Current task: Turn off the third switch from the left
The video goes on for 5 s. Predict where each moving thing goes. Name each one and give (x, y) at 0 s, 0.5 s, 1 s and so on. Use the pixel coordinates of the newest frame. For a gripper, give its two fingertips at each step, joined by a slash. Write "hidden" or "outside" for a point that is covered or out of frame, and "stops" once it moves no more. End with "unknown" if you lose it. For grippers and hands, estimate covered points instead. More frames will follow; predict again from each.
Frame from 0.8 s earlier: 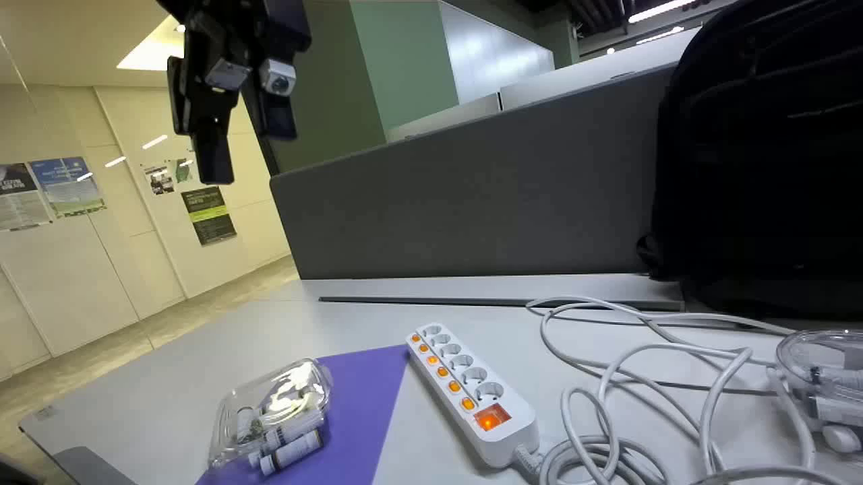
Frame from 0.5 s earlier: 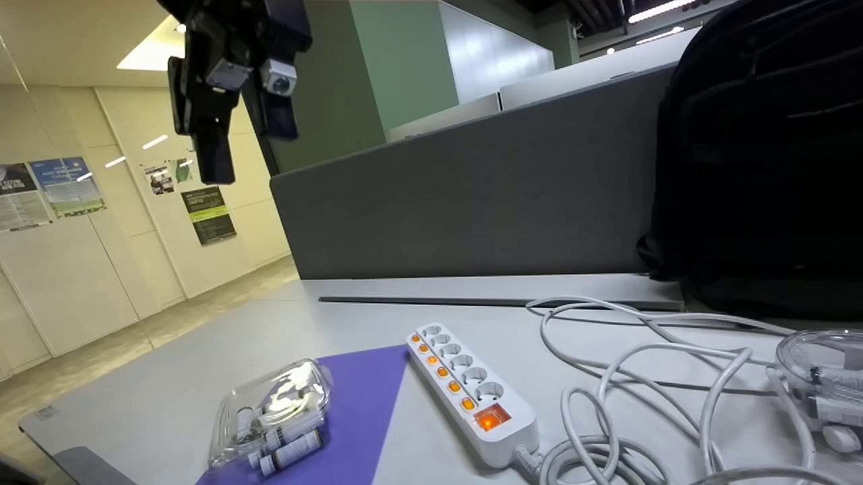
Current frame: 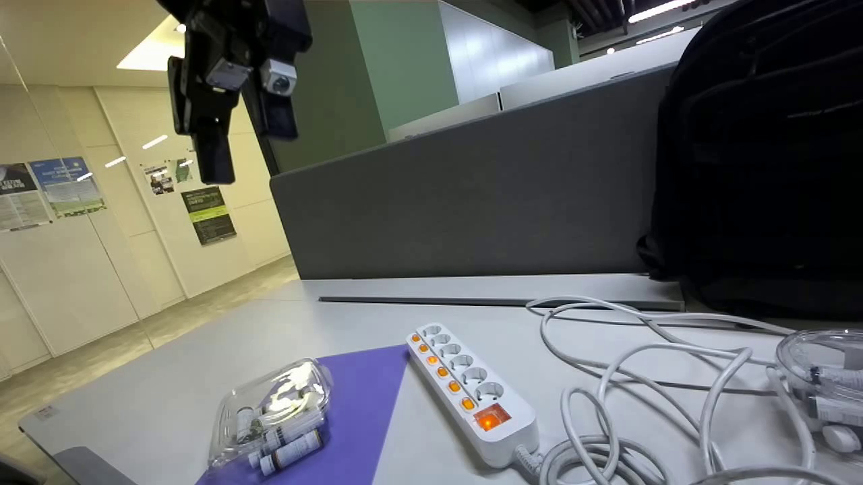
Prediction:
black robot gripper: (218, 181)/(282, 136) (277, 217)/(341, 182) (316, 302)/(367, 283) (364, 318)/(382, 313) (379, 319)/(389, 315) (392, 324)/(398, 322) (405, 343)/(410, 340) (419, 353)/(424, 350) (428, 358)/(433, 355) stops

